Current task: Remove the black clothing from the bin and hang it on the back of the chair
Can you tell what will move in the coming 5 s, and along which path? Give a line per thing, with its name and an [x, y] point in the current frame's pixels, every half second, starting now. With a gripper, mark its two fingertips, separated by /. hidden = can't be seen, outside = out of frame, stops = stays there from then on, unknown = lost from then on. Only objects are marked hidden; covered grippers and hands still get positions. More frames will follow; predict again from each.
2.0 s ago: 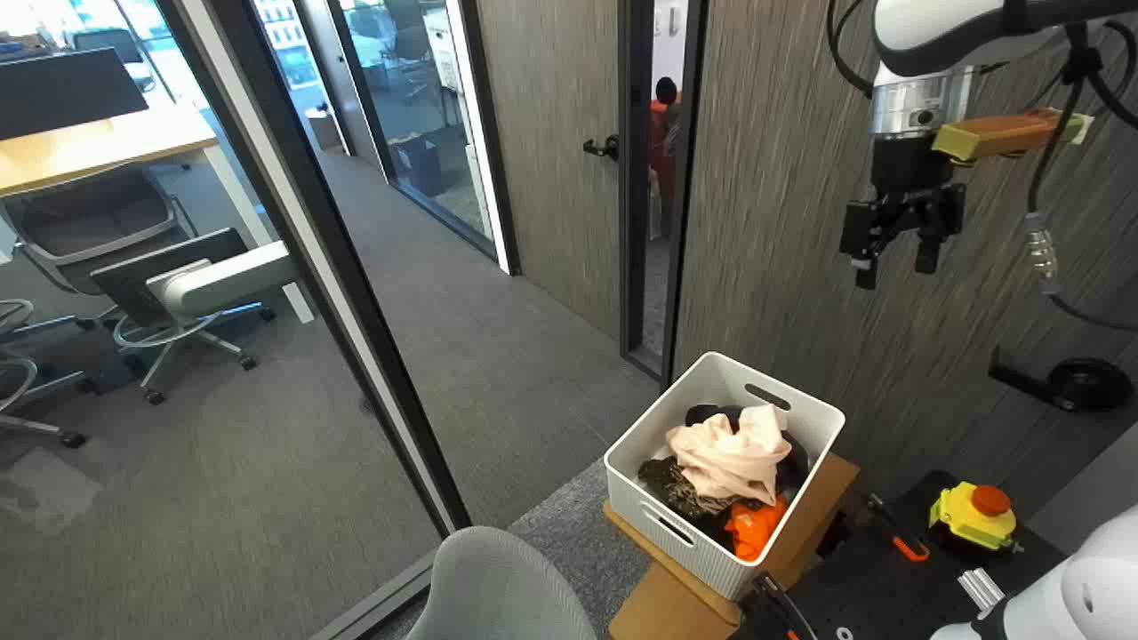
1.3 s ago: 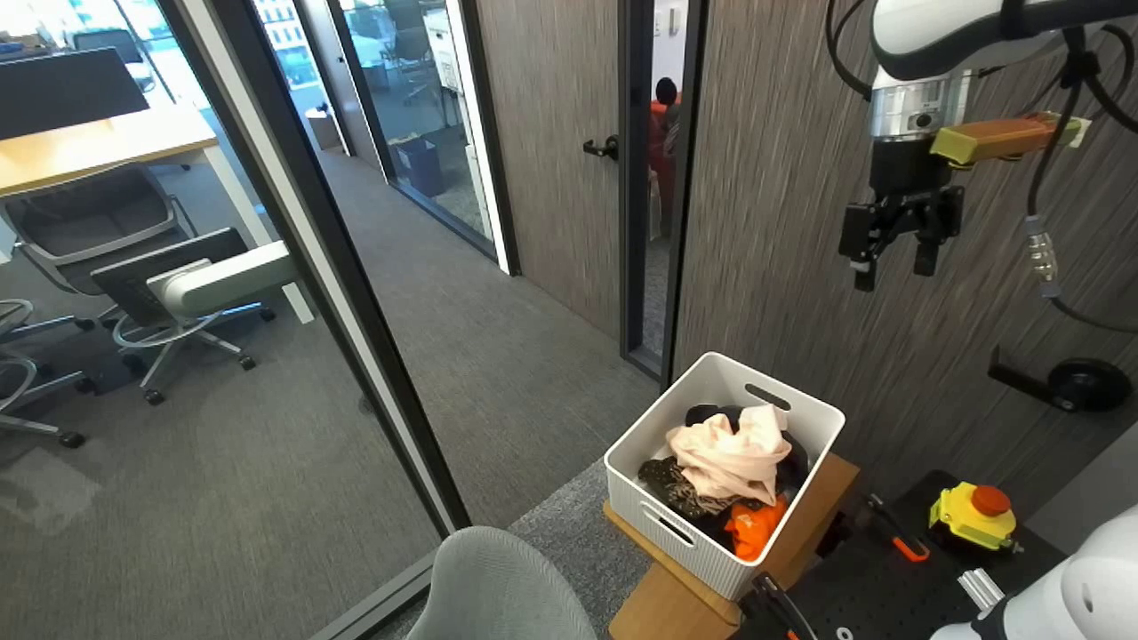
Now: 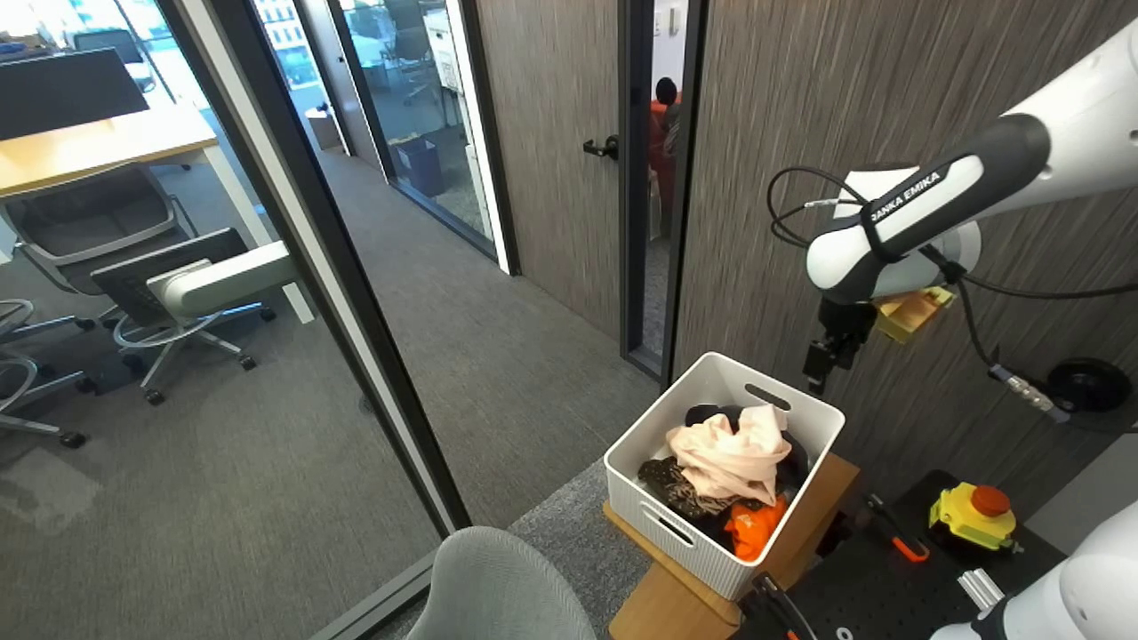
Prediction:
black clothing: [747, 444] [747, 444] [747, 444] [747, 444] [747, 444] [747, 444] [747, 444] [745, 443] [742, 441] [736, 434] [723, 423]
gripper: [843, 367]/[817, 391] [812, 401]/[793, 422] [793, 422]/[778, 441] [791, 443]/[776, 461] [799, 452]/[779, 469] [800, 446]/[778, 465] [792, 442]/[770, 461] [784, 438]/[766, 455] [776, 445]/[768, 452] [765, 441]/[763, 444] [750, 416]/[749, 419]

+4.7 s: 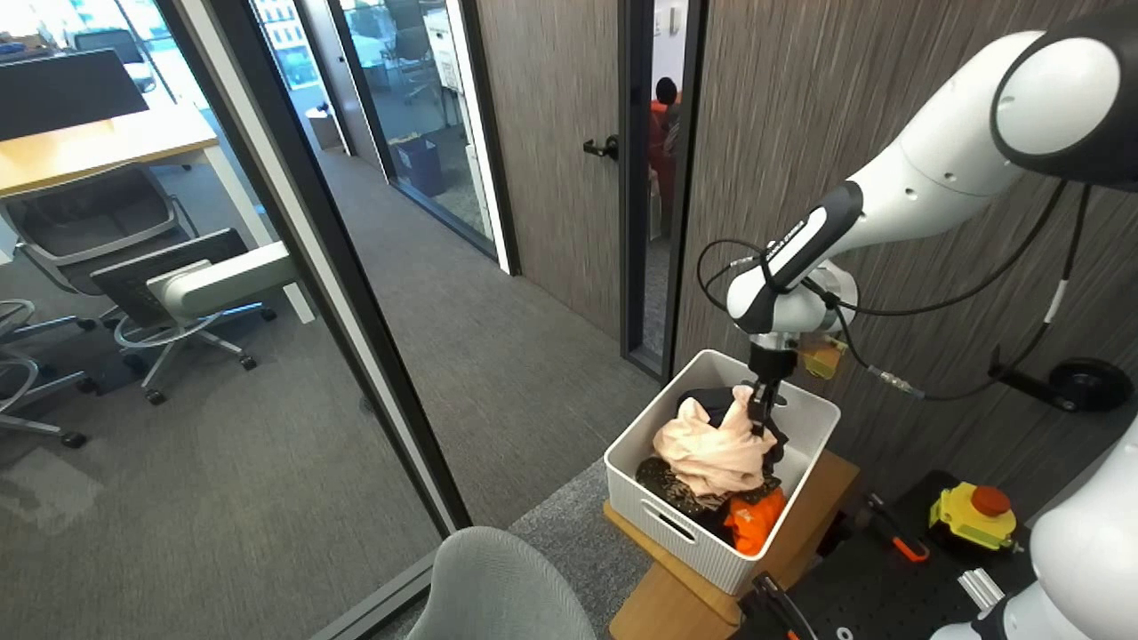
black clothing: [731, 427] [715, 421] [701, 423] [692, 444] [690, 455] [685, 472] stops
peach cloth: [715, 446] [715, 450] [717, 460] [723, 479] stops
gripper: [759, 431]/[757, 434] [744, 404]/[744, 407] [747, 422]/[750, 426] [740, 431]/[744, 436] [733, 429]/[738, 434] [730, 439]/[746, 457] [725, 407]/[754, 441] [680, 388]/[716, 420] [654, 420]/[696, 448] [655, 459]/[699, 481] [660, 471]/[704, 486]

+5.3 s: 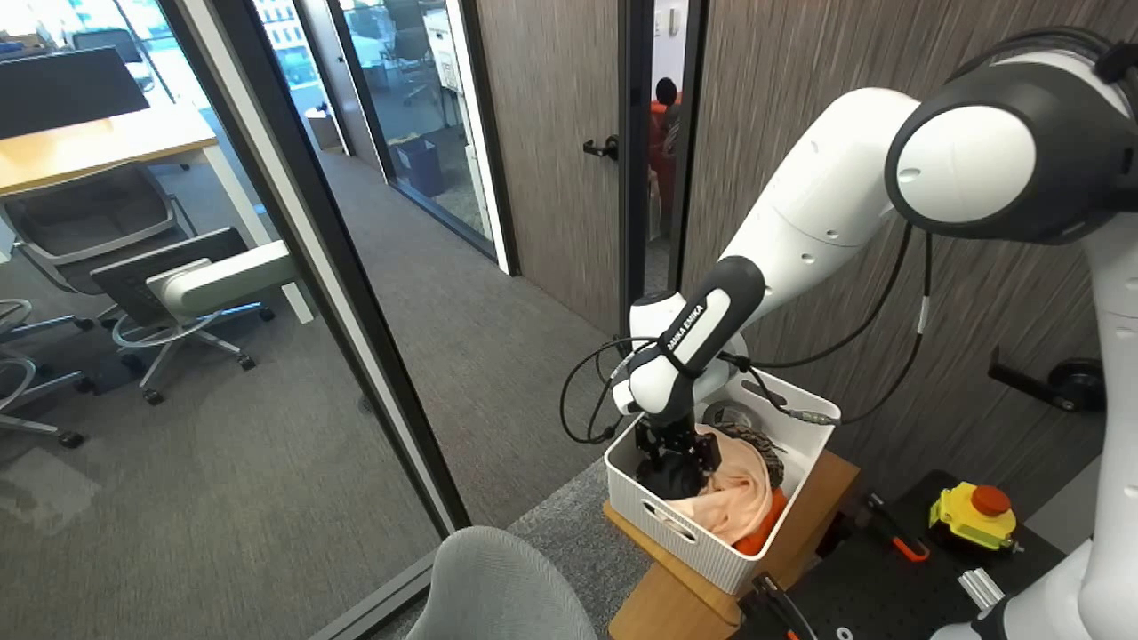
black clothing: [677, 476] [676, 475] [675, 476] [674, 476] [674, 474] [671, 465] [662, 447] [653, 430] [627, 429] [591, 453] [564, 489]
gripper: [659, 468]/[703, 482] [654, 464]/[696, 477] [661, 469]/[689, 477] [673, 473]/[679, 474] [679, 475]/[685, 477] [676, 451]/[682, 453] [671, 418]/[678, 419] [660, 397]/[667, 399] [624, 392]/[632, 394] [583, 422]/[592, 424] [555, 461]/[563, 463]

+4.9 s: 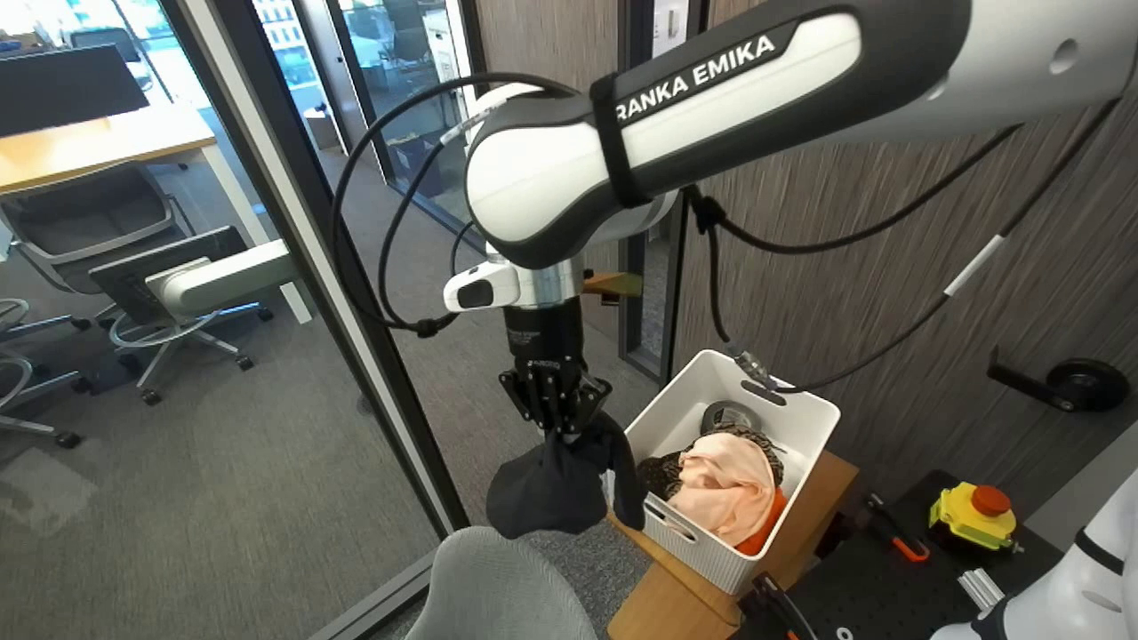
black clothing: [565, 484] [554, 521] [520, 551] [529, 591] [539, 608] stops
gripper: [558, 455]/[567, 457] [539, 503]/[547, 506] [508, 532]/[514, 536] [514, 583]/[520, 587] [513, 633]/[518, 638] [507, 625]/[512, 629] [504, 605]/[519, 621] [505, 569]/[534, 601] [563, 502]/[587, 531] [629, 420]/[644, 452] [714, 358]/[718, 398]

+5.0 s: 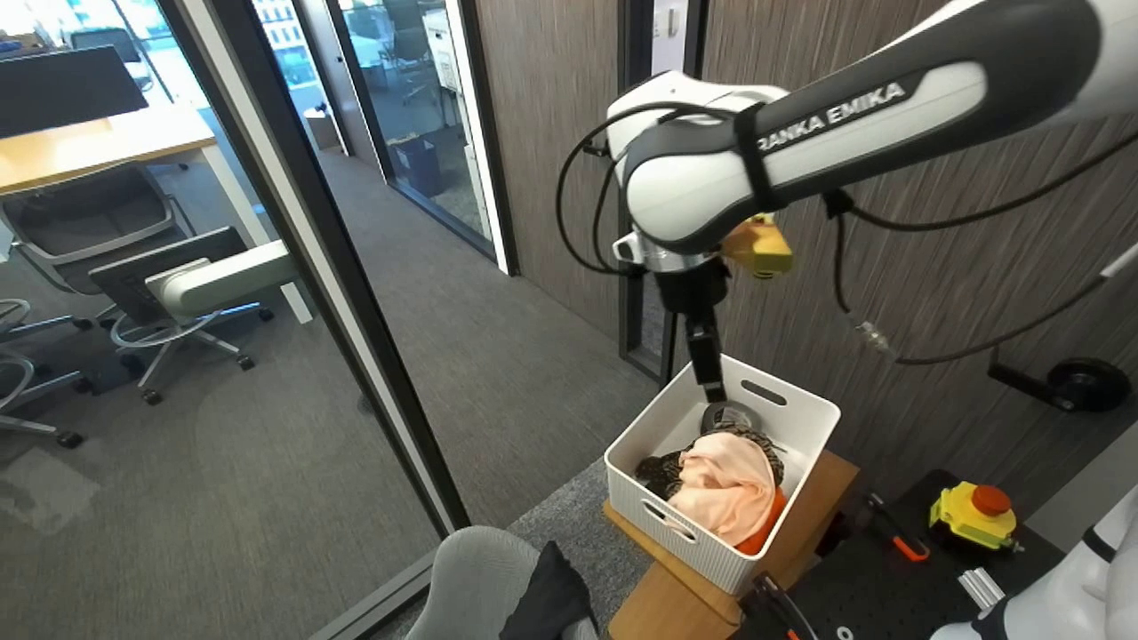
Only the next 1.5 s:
gripper: [714, 358]/[718, 398] [836, 314]/[826, 355] [931, 301]/[894, 340] [942, 310]/[891, 341]

